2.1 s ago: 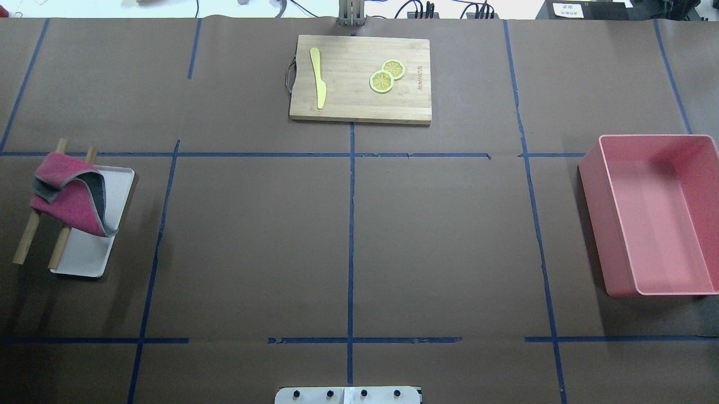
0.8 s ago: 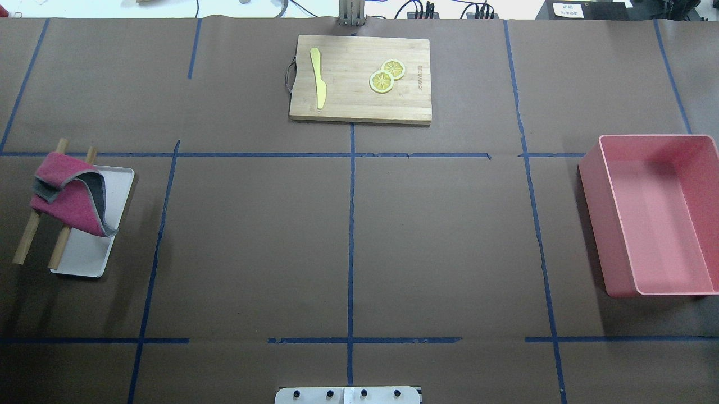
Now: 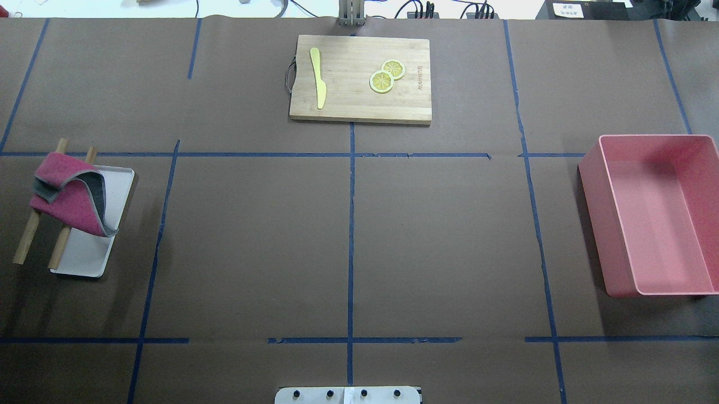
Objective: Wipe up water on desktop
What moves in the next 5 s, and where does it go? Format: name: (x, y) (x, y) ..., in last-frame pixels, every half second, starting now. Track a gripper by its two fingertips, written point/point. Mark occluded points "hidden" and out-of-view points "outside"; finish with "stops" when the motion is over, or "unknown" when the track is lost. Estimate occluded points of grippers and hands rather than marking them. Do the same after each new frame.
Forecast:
robot's left gripper: outside outside/(11, 142) (22, 139)/(58, 140) (33, 147)/(67, 148) (30, 156)/(63, 157) (32, 161)/(59, 162) (41, 162)/(54, 163) (47, 165)/(52, 165) (38, 165)/(58, 165) stops

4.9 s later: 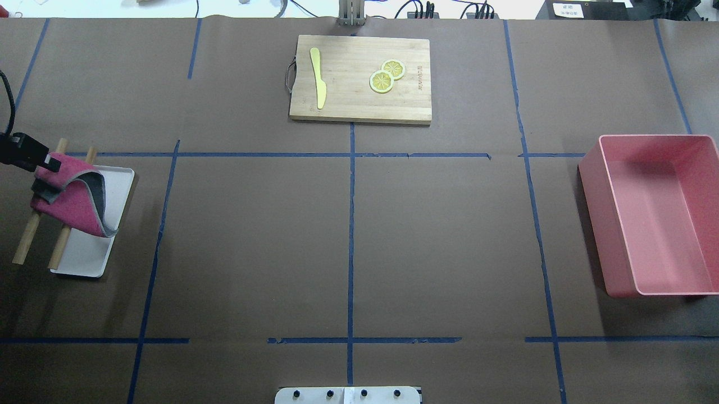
pink and grey cloth: (71, 194) (71, 194) (70, 192) (57, 181) (59, 163) (114, 143) (168, 123) (220, 116) (265, 147) (302, 174) (313, 180)
robot's left gripper: (35, 167)/(58, 167) (40, 168)/(54, 168) (46, 169)/(48, 169) (33, 156)/(35, 156) (15, 129)/(16, 128) (65, 78)/(67, 77) (143, 79)/(144, 78) (200, 82)/(202, 81) (256, 119)/(258, 117) (287, 145)/(289, 144) (305, 152)/(307, 150)
robot's right gripper: outside outside outside outside outside (655, 86)/(694, 78) (502, 100)/(540, 95) (392, 163)/(430, 146) (344, 195)/(383, 172) (329, 202)/(369, 178) (320, 215)/(360, 190)

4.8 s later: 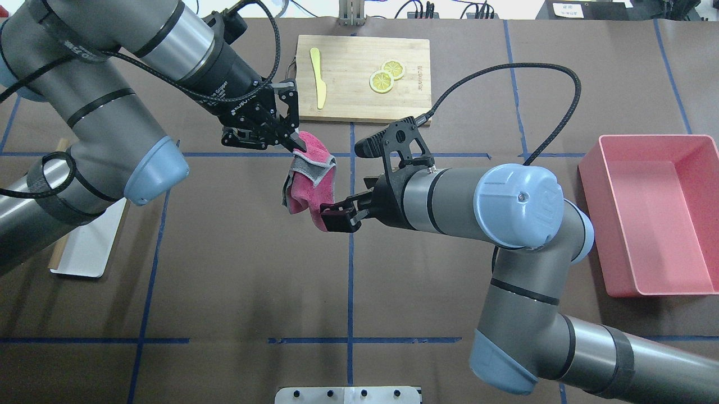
pink and grey cloth: (311, 180) (315, 181) (319, 181) (324, 181) (325, 181) (322, 181) (321, 181) (322, 198) (324, 207) (352, 212) (400, 218)
robot's left gripper: (299, 150)/(301, 149) (309, 154)/(311, 153) (311, 155)/(313, 153) (314, 155)/(316, 154) (315, 157)/(317, 156) (315, 158)/(317, 156) (315, 157)/(317, 156) (301, 164)/(330, 146) (287, 164)/(332, 135) (243, 122)/(285, 88) (166, 53)/(206, 24)
robot's right gripper: (323, 209)/(364, 184) (317, 220)/(358, 194) (314, 222)/(355, 195) (311, 226)/(351, 199) (311, 225)/(350, 199) (323, 212)/(329, 208) (325, 209)/(327, 208) (325, 208)/(326, 207) (326, 205)/(327, 205) (353, 209)/(354, 208) (400, 214)/(401, 213)

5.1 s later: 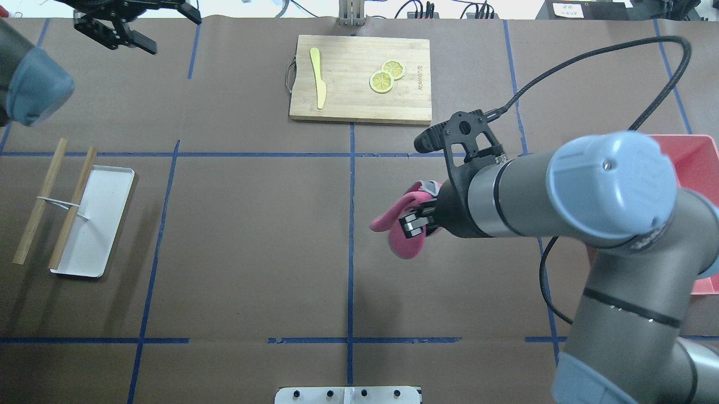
pink and grey cloth: (407, 219) (444, 247) (438, 261) (437, 254) (458, 225) (480, 196) (480, 193) (433, 242) (417, 260) (437, 240) (484, 198)
robot's left gripper: (157, 50)/(198, 23) (83, 57)/(130, 49) (35, 90)/(84, 87) (20, 101)/(71, 98) (18, 101)/(68, 98) outside/(41, 110) outside outside stops
robot's right gripper: (408, 215)/(410, 214) (450, 241)/(451, 241) (444, 256)/(445, 255) (451, 254)/(452, 254) (477, 224)/(478, 224) (508, 179)/(509, 179) (492, 187)/(493, 187) (436, 262)/(438, 262) (421, 294)/(422, 294) (463, 238)/(465, 239) (514, 176)/(515, 176)

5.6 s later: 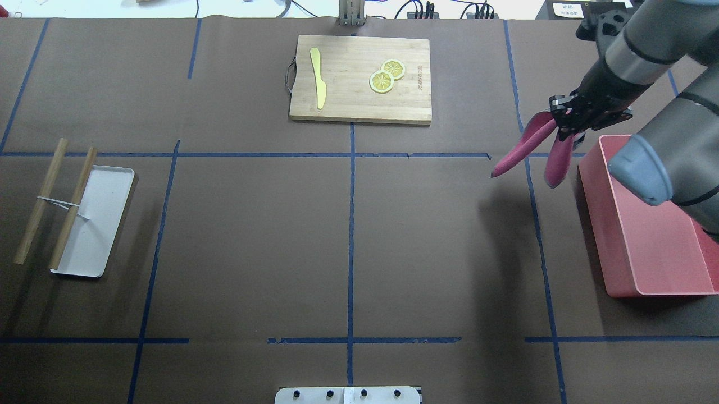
pink and grey cloth: (543, 146) (601, 154) (660, 163) (673, 190) (659, 208) stops
robot's right gripper: (565, 137)/(566, 137) (698, 119)/(699, 119) outside outside outside outside outside outside outside outside outside

